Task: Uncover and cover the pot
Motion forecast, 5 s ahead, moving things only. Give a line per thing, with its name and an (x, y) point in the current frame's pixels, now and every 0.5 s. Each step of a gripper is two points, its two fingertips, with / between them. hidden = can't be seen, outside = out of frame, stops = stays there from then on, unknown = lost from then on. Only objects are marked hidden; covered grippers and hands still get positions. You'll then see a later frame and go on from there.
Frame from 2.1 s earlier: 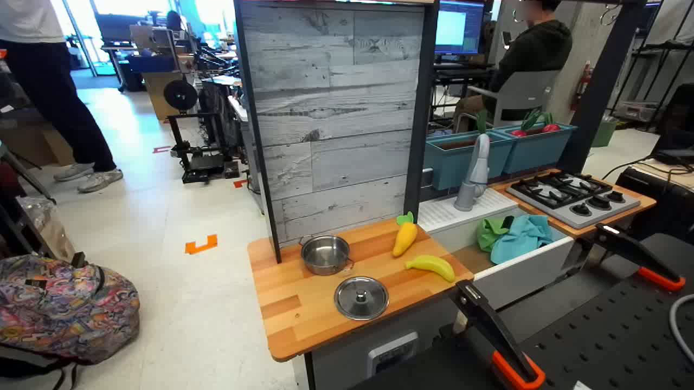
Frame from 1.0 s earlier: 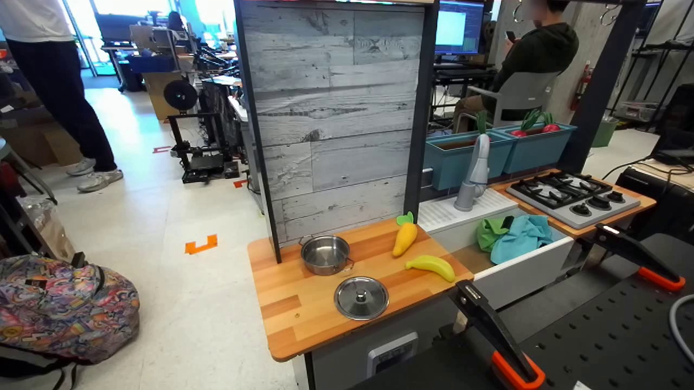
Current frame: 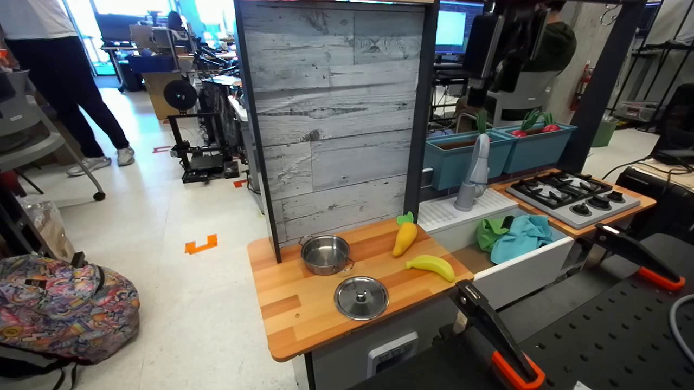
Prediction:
gripper: (504, 93)/(476, 108) (496, 108)/(470, 123) (485, 129)/(461, 146) (450, 188)/(431, 214) (411, 226)/(393, 256) (380, 250)/(359, 279) (363, 263)/(342, 293) (362, 269)/(342, 301) (367, 276)/(348, 309) (365, 276)/(353, 294) (376, 266)/(356, 295)

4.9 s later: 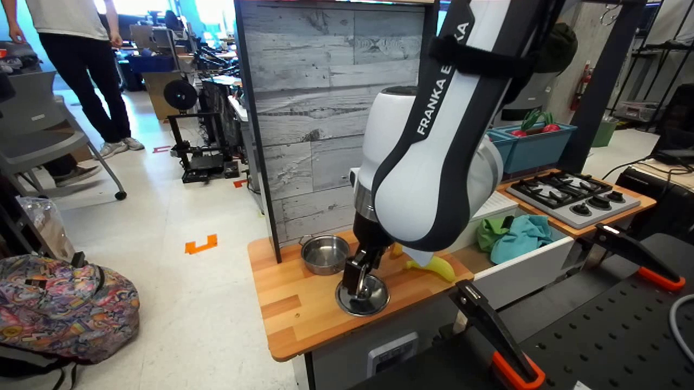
round metal pot lid: (362, 295) (362, 295) (362, 295) (362, 295) (363, 293) (363, 290) (364, 287) (363, 284) (370, 285) (386, 284) (382, 269)
gripper: (372, 268)/(355, 294) (387, 264)/(368, 295) (391, 256)/(372, 287) (381, 255)/(365, 286) (379, 261)/(363, 293) (377, 271)/(363, 299) (369, 279)/(364, 289) (367, 277)/(363, 283) (374, 278)/(371, 285) (389, 278)/(386, 285) (385, 261)/(382, 268)

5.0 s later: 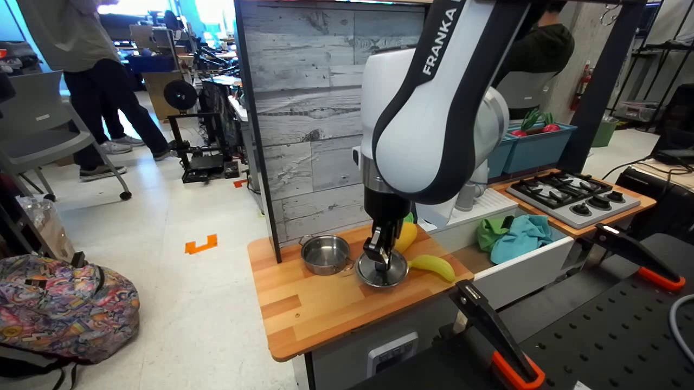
round metal pot lid: (382, 269) (377, 252) (364, 241) (348, 239) (334, 244) (328, 246) stops
gripper: (385, 261)/(382, 268) (380, 244)/(377, 251) (369, 232)/(365, 239) (349, 234)/(345, 240) (337, 241)/(333, 247) (332, 239)/(328, 245) (329, 243)/(325, 249) (332, 237)/(319, 256) (335, 232)/(317, 259) (349, 226)/(333, 255) (383, 218)/(369, 249)

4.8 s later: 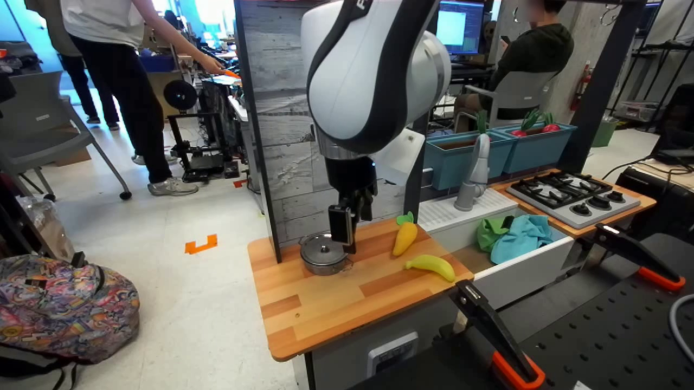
gripper: (366, 220)/(351, 250) (413, 218)/(401, 248) (446, 214)/(430, 240) (446, 214)/(430, 241) (447, 214)/(429, 240) (462, 211)/(439, 233) (497, 204)/(466, 217) (523, 188)/(489, 193) (517, 166)/(483, 162) (507, 162)/(473, 155) (515, 168)/(479, 161)

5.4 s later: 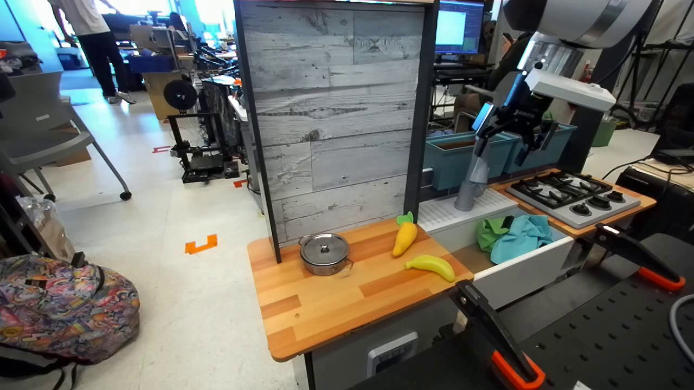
gripper: (517, 165)/(479, 157) (506, 157)/(467, 149) (497, 162)/(470, 158) (485, 165)/(474, 164) (480, 164)/(470, 162) (476, 162)/(466, 160) (475, 162)/(464, 160) (463, 156)/(454, 154) (461, 155)/(443, 152) (464, 155)/(431, 151) (467, 157)/(433, 156)

